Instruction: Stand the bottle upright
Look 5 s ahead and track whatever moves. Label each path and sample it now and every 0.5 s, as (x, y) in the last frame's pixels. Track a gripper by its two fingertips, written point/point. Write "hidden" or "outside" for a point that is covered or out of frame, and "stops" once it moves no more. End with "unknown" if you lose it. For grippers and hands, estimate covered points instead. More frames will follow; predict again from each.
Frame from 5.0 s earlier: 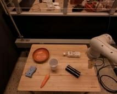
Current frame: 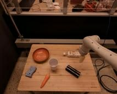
robot's right gripper: (81, 62)/(77, 51) (80, 62)/(76, 52) (79, 63)/(75, 52) (78, 63)/(75, 52) (77, 63)/(74, 52) (76, 63)/(74, 53) (75, 63)/(73, 53) (74, 63)/(72, 53) (73, 63)/(71, 53) (72, 64)/(71, 53) (72, 64)/(71, 54)

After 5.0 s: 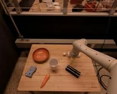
robot's right gripper: (72, 64)/(71, 54) (72, 64)/(71, 54) (72, 64)/(71, 55) (72, 63)/(71, 56) (71, 64)/(71, 55) (72, 64)/(71, 56) (71, 65)/(71, 55) (71, 65)/(71, 56) (71, 65)/(71, 56) (70, 65)/(71, 56) (69, 65)/(71, 56)

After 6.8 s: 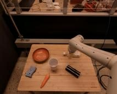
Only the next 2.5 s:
robot's right gripper: (70, 58)/(69, 47) (69, 57)/(68, 47) (71, 57)/(69, 48) (71, 58)/(70, 49) (71, 58)/(70, 51) (70, 55)/(70, 53)

